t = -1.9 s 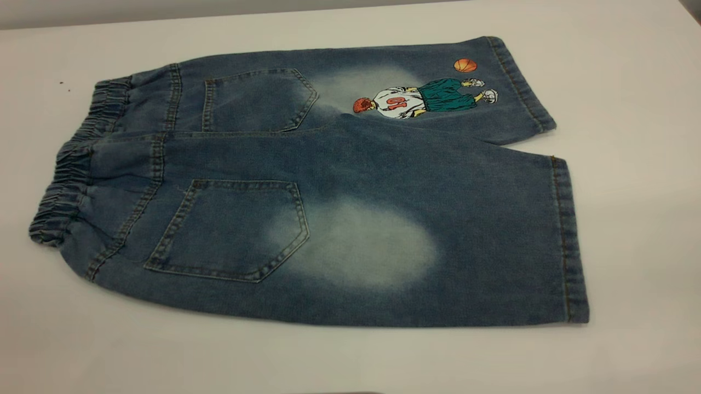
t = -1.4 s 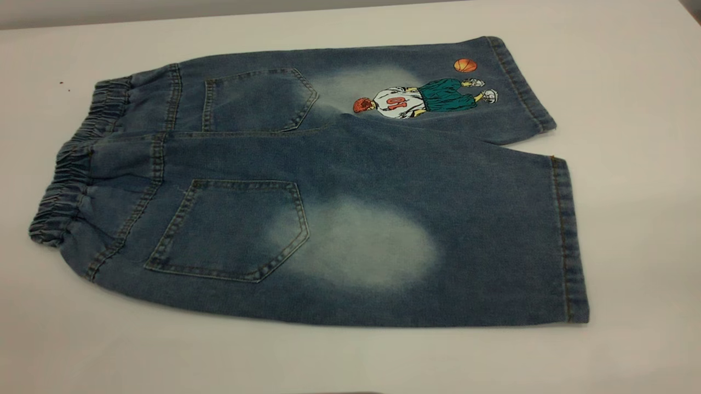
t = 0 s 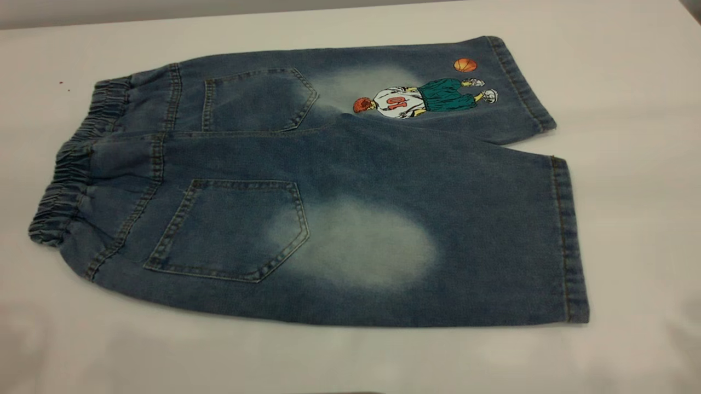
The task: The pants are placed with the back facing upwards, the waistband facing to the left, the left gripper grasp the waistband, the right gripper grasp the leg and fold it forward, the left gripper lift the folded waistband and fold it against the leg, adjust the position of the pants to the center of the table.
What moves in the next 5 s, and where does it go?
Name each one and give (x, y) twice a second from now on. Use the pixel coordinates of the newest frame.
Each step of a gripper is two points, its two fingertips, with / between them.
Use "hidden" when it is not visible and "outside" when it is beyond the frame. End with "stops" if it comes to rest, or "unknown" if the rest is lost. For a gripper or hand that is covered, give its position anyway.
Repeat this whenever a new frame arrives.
blue denim pants: (318, 186) (318, 186) (318, 186) (318, 186) (319, 186) (316, 185) (314, 186) (314, 186) (314, 185) (305, 181) (283, 140)
left gripper: outside outside (49, 212)/(0, 231) (79, 223)/(9, 241) (88, 225)/(44, 238) (77, 210)/(71, 217) (71, 187)/(65, 193) (86, 180)/(80, 186) (92, 180)/(85, 186) (91, 174)/(84, 181) (56, 132)/(49, 139)
right gripper: outside outside (657, 77)/(700, 125) (657, 77)/(700, 125) (656, 81)/(700, 129) (640, 137)/(698, 182) (589, 255)/(664, 294) (530, 304)/(591, 336) (511, 297)/(543, 315) (478, 265)/(492, 275) (424, 99)/(431, 109)

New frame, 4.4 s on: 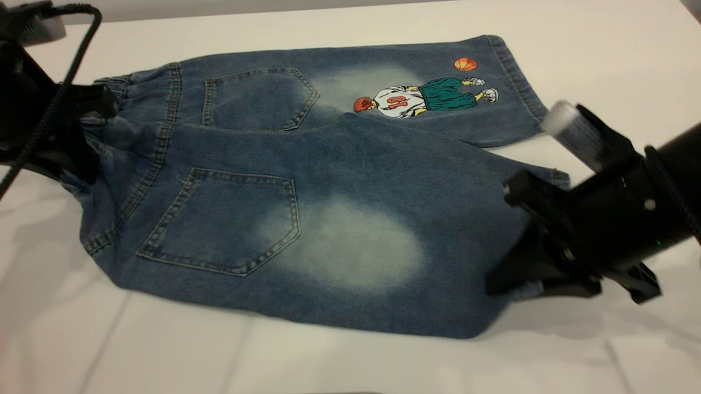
blue denim pants: (310, 184) (282, 148) (289, 97) (284, 102) stops
left gripper: (94, 178)/(88, 185) (61, 140)/(55, 147) (39, 88)/(33, 96) (100, 69)/(95, 75) (129, 59)/(125, 67) (131, 66)/(125, 74) (131, 62)/(113, 80) (124, 47)/(97, 71) (117, 73)/(82, 105) (110, 100)/(68, 139) (111, 115)/(68, 157)
right gripper: (489, 286)/(504, 296) (421, 117)/(429, 129) (439, 2)/(446, 6) (452, 11)/(459, 20) (456, 29)/(462, 38) (461, 35)/(464, 47) (457, 21)/(460, 46) (462, 0)/(456, 30) (447, 0)/(439, 26) (431, 0)/(421, 22) (422, 0)/(411, 20)

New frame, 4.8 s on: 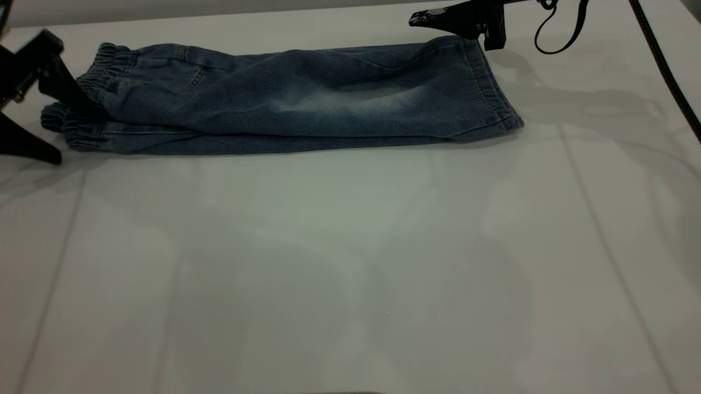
blue denim pants: (282, 97) (285, 96) (302, 94) (303, 86) (298, 88) (304, 92) (311, 97) (332, 104) (358, 110) (377, 118) (383, 124)
left gripper: (105, 116)/(59, 160) (119, 113)/(82, 152) (127, 115)/(118, 127) (114, 42)/(108, 51) outside outside outside outside outside (388, 107)/(377, 112) outside
right gripper: (422, 0)/(411, 20) (422, 0)/(411, 20) (394, 0)/(396, 23) (286, 20)/(317, 64) (220, 85)/(263, 120) (247, 100)/(290, 127) (273, 115)/(318, 134) outside outside outside outside

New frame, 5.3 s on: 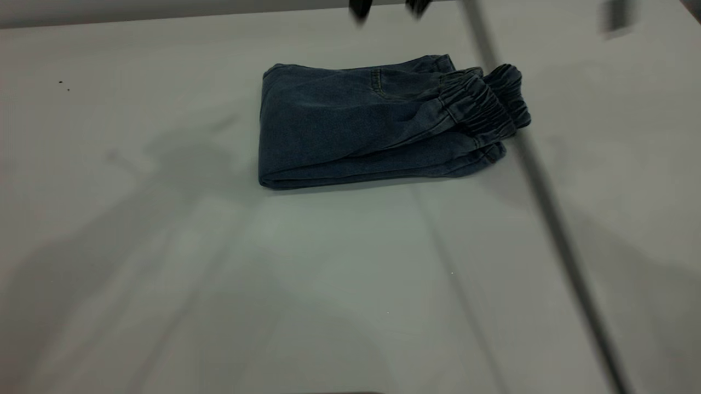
blue denim pants: (383, 124) (383, 126) (371, 139) (365, 143) stops
right gripper: (359, 20)/(416, 14) (374, 131)/(427, 112) (366, 115)/(417, 102) outside outside outside outside outside outside outside outside

